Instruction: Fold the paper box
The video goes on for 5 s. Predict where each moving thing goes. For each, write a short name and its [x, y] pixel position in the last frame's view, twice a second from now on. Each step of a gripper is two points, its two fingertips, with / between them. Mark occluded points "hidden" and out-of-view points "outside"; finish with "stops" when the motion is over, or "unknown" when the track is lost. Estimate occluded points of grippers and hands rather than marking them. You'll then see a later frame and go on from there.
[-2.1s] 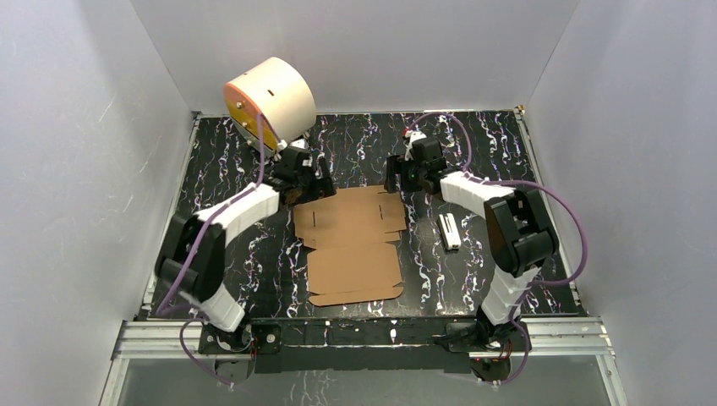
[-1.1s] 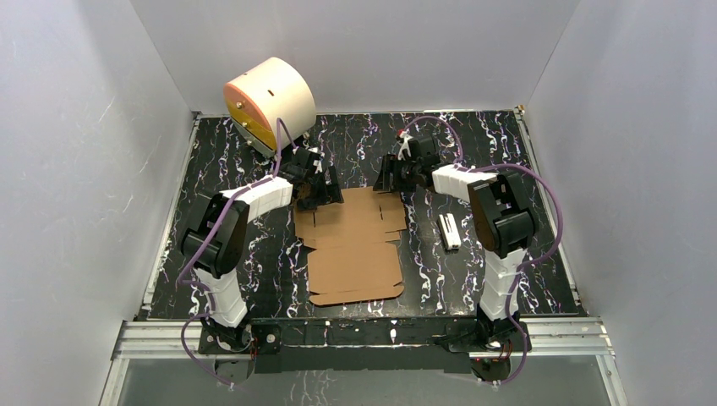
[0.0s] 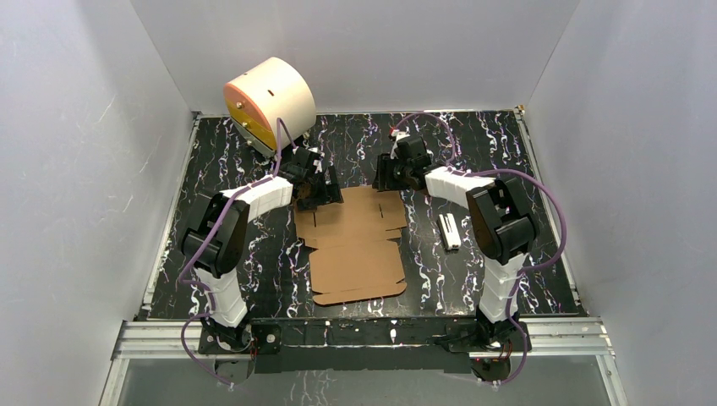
robot's left gripper: [317, 207]/[342, 201] [317, 207]/[342, 201] [318, 207]/[342, 201] [318, 207]/[342, 201] [318, 207]/[342, 201] [318, 207]/[342, 201] [318, 207]/[342, 201] [319, 206]/[342, 200] [319, 206]/[342, 200] [315, 208]/[339, 202] [329, 213]/[355, 209]
robot's right gripper: [374, 185]/[388, 185] [376, 187]/[391, 187] [376, 184]/[387, 184] [370, 183]/[376, 182] [364, 189]/[370, 187] [381, 177]/[389, 177] [379, 179]/[384, 180] [378, 175]/[378, 175] [371, 179]/[371, 179] [376, 180]/[387, 177] [398, 207]/[409, 208]

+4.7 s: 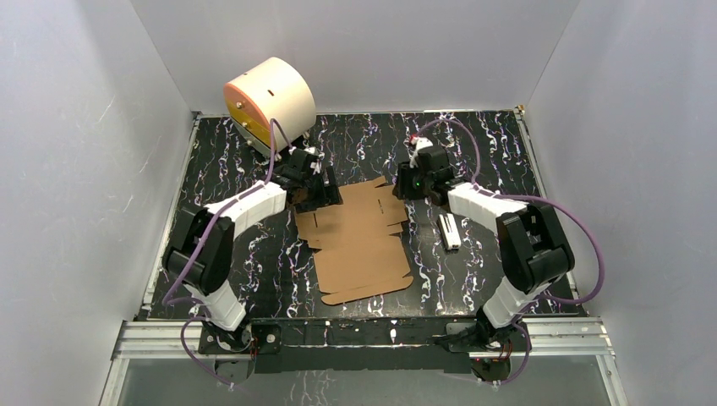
robot's left gripper: [317, 208]/[342, 202] [333, 221]/[358, 218] [333, 222]/[358, 218] [333, 222]/[358, 218] [334, 222]/[358, 218] [334, 221]/[359, 217] [335, 221]/[359, 216] [336, 220]/[360, 214] [331, 225]/[356, 220] [332, 229]/[358, 225] [332, 231]/[357, 228]
robot's right gripper: [393, 192]/[404, 191] [398, 204]/[409, 205] [398, 210]/[408, 211] [401, 208]/[403, 208] [396, 207]/[396, 207] [393, 208]/[393, 208] [379, 208]/[380, 208] [373, 212]/[376, 211] [391, 206]/[401, 203] [395, 226]/[408, 225] [391, 226]/[408, 224]

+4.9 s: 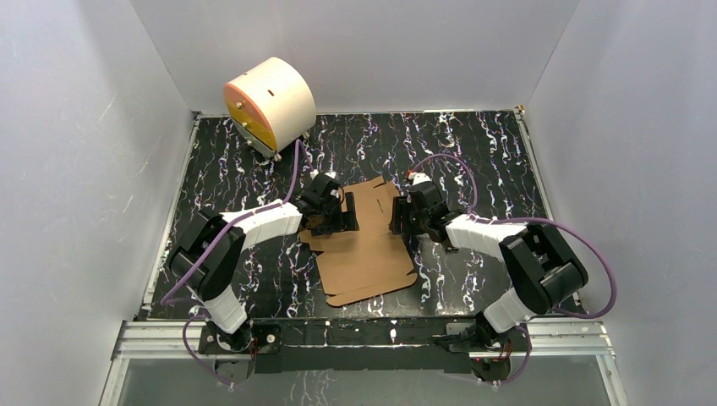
robot's left gripper: [332, 231]/[357, 228] [332, 231]/[357, 227] [333, 231]/[358, 227] [334, 230]/[358, 226] [334, 229]/[359, 226] [322, 219]/[348, 214] [274, 219]/[300, 205] [276, 230]/[300, 218] [288, 226]/[304, 217] [297, 219]/[302, 217] [307, 211]/[310, 211]
robot's right gripper: [391, 226]/[408, 225] [386, 227]/[403, 226] [385, 227]/[401, 227] [377, 224]/[390, 223] [370, 230]/[383, 228] [377, 219]/[397, 215] [403, 225]/[430, 224] [437, 228]/[464, 235] [428, 217]/[454, 224] [414, 192]/[438, 192] [395, 182]/[417, 173]

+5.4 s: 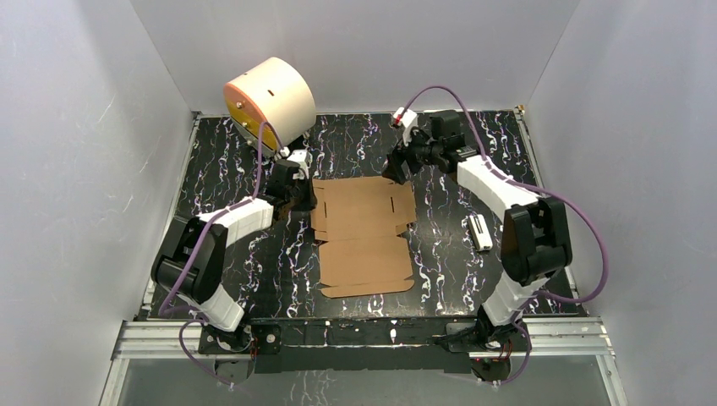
brown cardboard box blank: [364, 234] [366, 232] [365, 233] [358, 241] [355, 241] [352, 241] [351, 244] [351, 247] [350, 248] [348, 247] [347, 243]
robot's left gripper: [313, 200]/[316, 200] [319, 195]/[321, 195] [319, 195]/[322, 195] [319, 195]/[322, 195] [307, 196]/[314, 196] [289, 191]/[298, 188] [297, 194]/[309, 185] [305, 199]/[315, 187] [304, 194]/[310, 186] [307, 193]/[311, 189] [304, 203]/[310, 198]
robot's right gripper: [382, 174]/[397, 155] [374, 182]/[383, 163] [371, 181]/[373, 173] [369, 188]/[369, 188] [364, 187]/[364, 187] [361, 189]/[361, 189] [365, 191]/[365, 191] [366, 194]/[366, 194] [366, 197]/[366, 197] [361, 194]/[361, 194] [355, 190]/[355, 190]

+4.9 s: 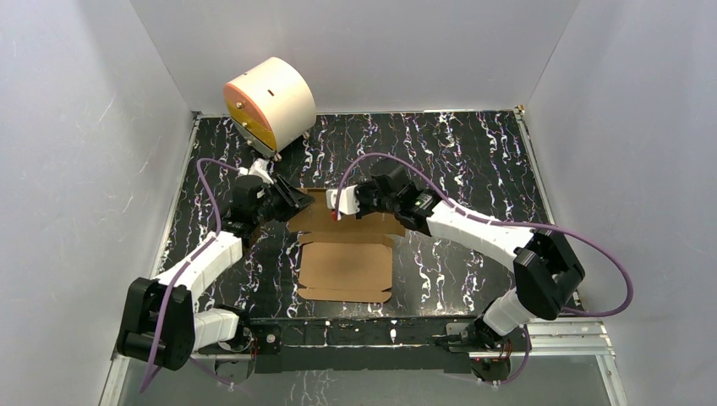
brown cardboard box blank: [346, 243] [351, 243] [354, 245] [358, 246] [361, 247] [362, 243] [359, 232] [359, 234] [359, 246] [356, 255] [358, 255]
robot's left gripper: [307, 202]/[312, 198] [271, 192]/[282, 186] [271, 188]/[282, 184] [290, 198]/[298, 196] [294, 194]/[301, 193] [299, 201]/[305, 200] [303, 197]/[304, 197] [302, 194]/[303, 195] [312, 206]/[313, 206] [313, 215]/[314, 215] [310, 222]/[312, 222]
robot's right gripper: [355, 190]/[355, 190] [358, 191]/[358, 191] [360, 190]/[360, 190] [362, 192]/[362, 192] [362, 192]/[362, 192] [362, 189]/[362, 189] [361, 186]/[361, 186] [359, 181]/[359, 181] [363, 200]/[363, 200] [364, 213]/[364, 213] [360, 213]/[360, 213]

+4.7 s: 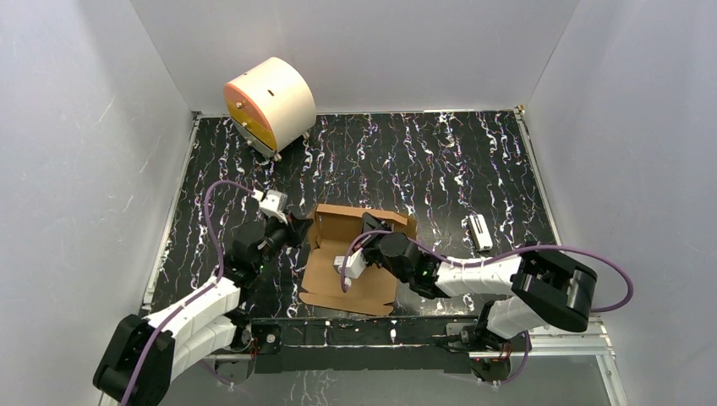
brown cardboard box blank: [355, 257] [359, 254] [363, 238] stops
robot's left gripper: [312, 219]/[313, 219] [311, 219]/[313, 219] [315, 202]/[317, 203] [318, 210]/[321, 211] [307, 204]/[318, 207] [264, 190]/[274, 188] [288, 189]/[296, 189] [302, 193]/[308, 194] [310, 203]/[316, 205] [314, 207]/[320, 209] [316, 203]/[322, 205]
robot's right gripper: [363, 215]/[363, 215] [359, 211]/[359, 211] [363, 195]/[363, 195] [365, 200]/[365, 200] stops

